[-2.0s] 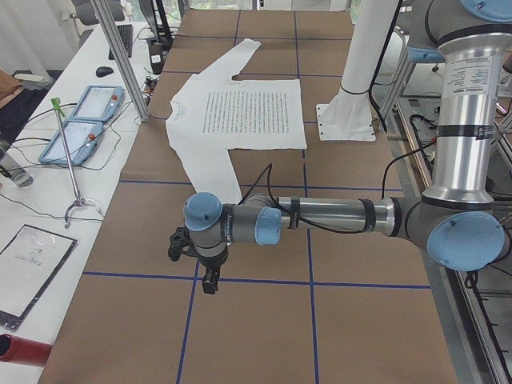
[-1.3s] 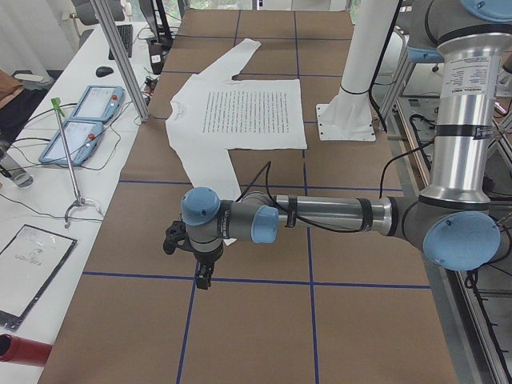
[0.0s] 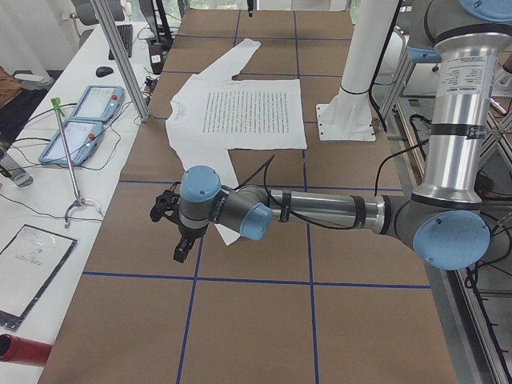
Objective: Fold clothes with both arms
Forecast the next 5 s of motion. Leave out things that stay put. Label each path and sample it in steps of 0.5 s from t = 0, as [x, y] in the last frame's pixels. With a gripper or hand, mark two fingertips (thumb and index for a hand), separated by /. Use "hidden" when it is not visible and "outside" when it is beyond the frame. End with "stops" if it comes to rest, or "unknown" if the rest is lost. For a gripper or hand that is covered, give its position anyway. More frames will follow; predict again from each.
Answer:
hand on the right: outside outside [23, 71]/[27, 78] [23, 84]/[26, 92] [24, 97]/[24, 106] [26, 104]/[25, 113] [32, 94]/[34, 102] [39, 84]/[42, 91] [45, 77]/[49, 82] [48, 79]/[52, 85] [50, 82]/[54, 87]
hand on the left: outside outside [44, 64]/[53, 62] [38, 70]/[46, 71] [31, 76]/[39, 80] [26, 81]/[34, 86] outside outside outside outside [19, 117]/[26, 122]
robot's left gripper: [183, 257]/[197, 232] [186, 242]/[197, 216] [171, 245]/[184, 220] [167, 247]/[181, 222] [167, 247]/[181, 222] [167, 247]/[181, 222] [167, 246]/[181, 222] [166, 246]/[181, 222] [167, 247]/[181, 222] stops
robot's right gripper: [251, 18]/[250, 13] [250, 31]/[249, 25] [249, 37]/[247, 31] [249, 42]/[247, 35] [250, 44]/[248, 37] [250, 44]/[248, 39] [249, 44]/[248, 41] [246, 43]/[246, 42] [241, 42]/[240, 41] [225, 41]/[224, 41] [209, 48]/[209, 48]

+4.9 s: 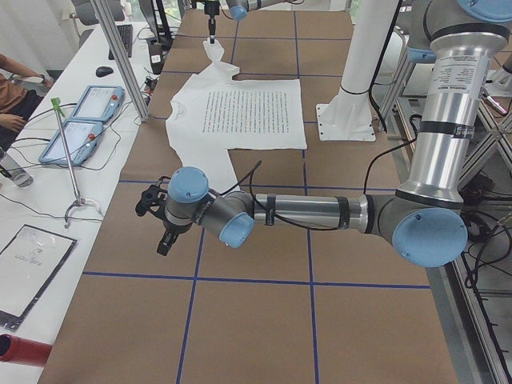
robot's left gripper: [165, 249]/[180, 225] [165, 254]/[179, 229] [165, 255]/[179, 230] [163, 256]/[177, 231] [162, 255]/[176, 231] [159, 255]/[174, 231] [160, 251]/[172, 227] [180, 240]/[187, 217] [209, 239]/[211, 217] [224, 244]/[225, 222] [237, 238]/[237, 219]
robot's right gripper: [212, 45]/[212, 45] [197, 58]/[197, 58] [197, 77]/[197, 76] [203, 104]/[203, 104] [205, 123]/[205, 123] [201, 129]/[199, 122] [199, 122]/[198, 112] [201, 97]/[202, 86] [206, 71]/[206, 61] [210, 57]/[210, 49] [211, 57]/[211, 48]

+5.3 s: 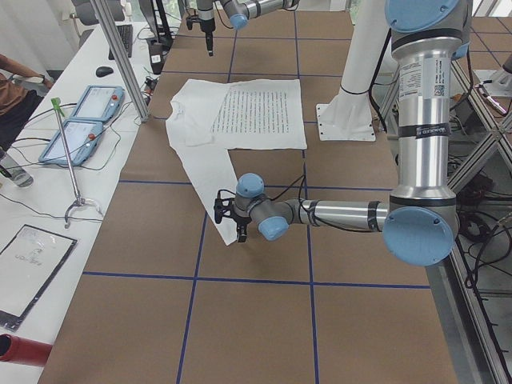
white printed long-sleeve shirt: [227, 126] [227, 126] [227, 126] [228, 126] [228, 124] [230, 121] [231, 118] [231, 114] stops
robot's left gripper: [239, 241]/[239, 222] [240, 244]/[239, 228] [238, 238]/[238, 230] [236, 225]/[236, 225] [231, 195]/[231, 195] [218, 134]/[218, 133] [211, 87]/[211, 87] [198, 59]/[197, 59] [199, 55]/[199, 54] [210, 63]/[210, 63] [218, 69]/[218, 69]
robot's right gripper: [211, 57]/[211, 48] [212, 57]/[212, 48] [212, 57]/[212, 48] [213, 57]/[213, 48] [218, 53]/[217, 44] [228, 47]/[227, 38] [233, 43]/[232, 35] stops

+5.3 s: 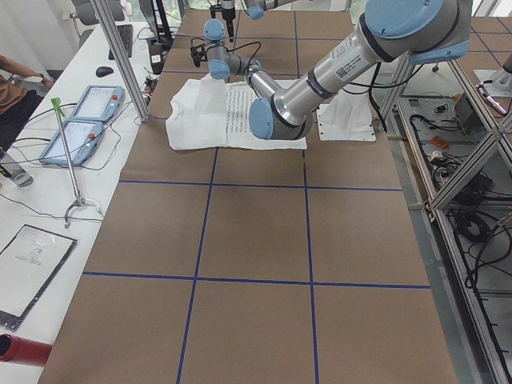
robot's left gripper: [216, 74]/[215, 74] [223, 74]/[222, 69] [227, 80]/[224, 63] [232, 94]/[230, 78] [248, 110]/[247, 94] [261, 130]/[260, 114] [270, 132]/[268, 116] stops
robot's right gripper: [231, 43]/[229, 35] [231, 43]/[229, 35] [230, 43]/[228, 35] [231, 44]/[230, 38] [247, 52]/[246, 45] [268, 67]/[267, 60] [282, 79]/[281, 70] [290, 83]/[289, 75] [293, 84]/[292, 76] stops

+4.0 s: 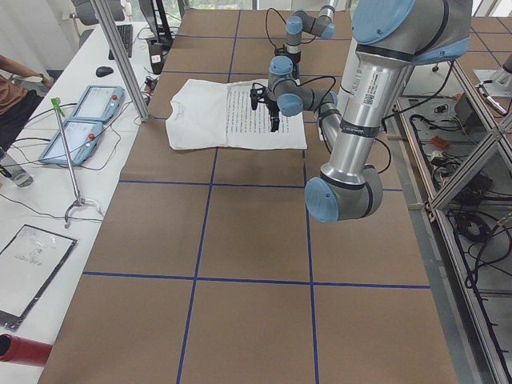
robot's left gripper: [272, 132]/[270, 115] [272, 131]/[271, 115] [272, 130]/[271, 113] [272, 129]/[271, 113] [272, 129]/[271, 112] [272, 129]/[271, 113] [279, 137]/[277, 121] [302, 149]/[297, 134] [303, 152]/[299, 140] stops

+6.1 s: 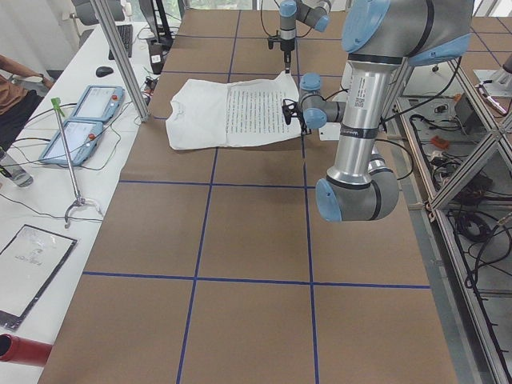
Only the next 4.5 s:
white printed long-sleeve shirt: [234, 113] [239, 111] [246, 109] [258, 107] [257, 108] [249, 111] [241, 113] [237, 115] stops
robot's left gripper: [303, 134]/[302, 134] [306, 128]/[306, 128] [315, 116]/[315, 115] [328, 107]/[328, 106] [318, 110]/[318, 109] [285, 112]/[285, 111] [254, 114]/[254, 114] [232, 126]/[232, 125] [213, 133]/[213, 132] [205, 140]/[204, 139]
robot's right gripper: [287, 73]/[287, 73] [291, 64]/[291, 63] [303, 53]/[303, 53] [312, 46]/[312, 46] [293, 49]/[293, 49] [269, 48]/[269, 48] [244, 51]/[244, 51] [227, 58]/[227, 57] [219, 64]/[219, 64] [219, 69]/[219, 69]

